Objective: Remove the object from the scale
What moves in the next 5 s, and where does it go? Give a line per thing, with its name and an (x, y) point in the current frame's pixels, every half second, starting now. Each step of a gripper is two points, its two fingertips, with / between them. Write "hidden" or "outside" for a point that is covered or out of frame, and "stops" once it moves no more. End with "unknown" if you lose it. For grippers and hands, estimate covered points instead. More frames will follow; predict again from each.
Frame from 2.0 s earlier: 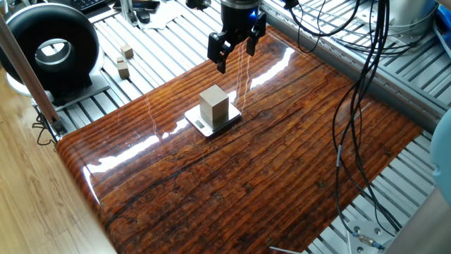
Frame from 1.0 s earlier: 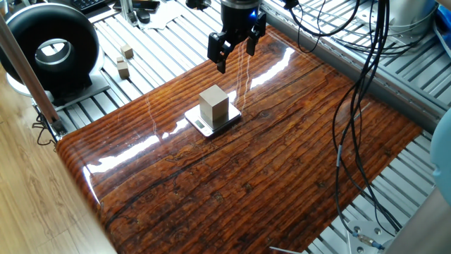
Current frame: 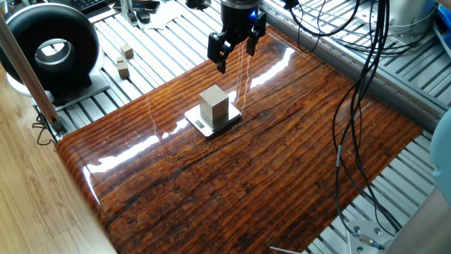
gripper: (222, 71)/(249, 55) (243, 63)/(244, 63) (253, 57)/(253, 56) (244, 59)/(245, 59) (230, 61)/(231, 61) (225, 62)/(226, 61) (226, 61)/(226, 61) (226, 61)/(226, 61) (223, 63)/(224, 63) stops

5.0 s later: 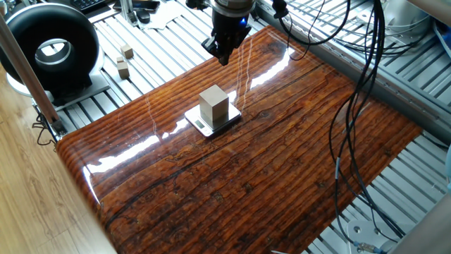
gripper: (222, 63)/(223, 63) (222, 65)/(222, 65) (223, 71)/(224, 71) (223, 81)/(224, 81) (230, 88)/(231, 87) (224, 90)/(235, 82) (209, 87)/(231, 71) (204, 84)/(229, 67) (207, 78)/(232, 63) (208, 77)/(233, 64) (205, 80)/(230, 67)

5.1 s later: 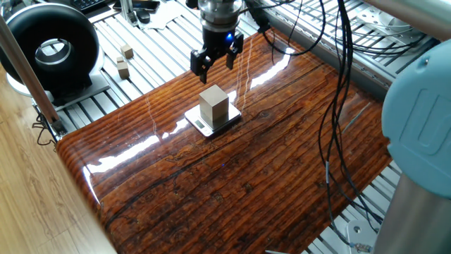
large wooden block: (214, 106) (214, 106) (214, 106) (214, 106) (214, 106) (214, 106) (215, 106) (219, 108) (225, 110) (232, 113) (237, 119)
gripper: (203, 81)/(227, 69) (197, 93)/(220, 81) (201, 99)/(224, 86) (201, 100)/(223, 87) (204, 100)/(226, 87) (203, 102)/(224, 89) (205, 104)/(222, 93) (210, 102)/(218, 97) (215, 101)/(224, 96) (224, 110)/(234, 104) (233, 119)/(242, 113)

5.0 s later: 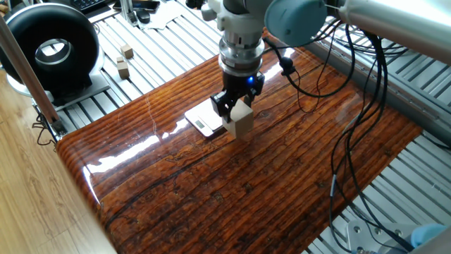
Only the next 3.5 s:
large wooden block: (237, 119) (242, 127) (244, 129) (244, 131) (244, 133) stops
gripper: (232, 118)/(242, 113) (236, 126)/(245, 121) (238, 129)/(248, 123) (237, 132)/(250, 124) (235, 134)/(251, 124) (234, 133)/(252, 123) (233, 135)/(254, 122) (233, 132)/(254, 119)

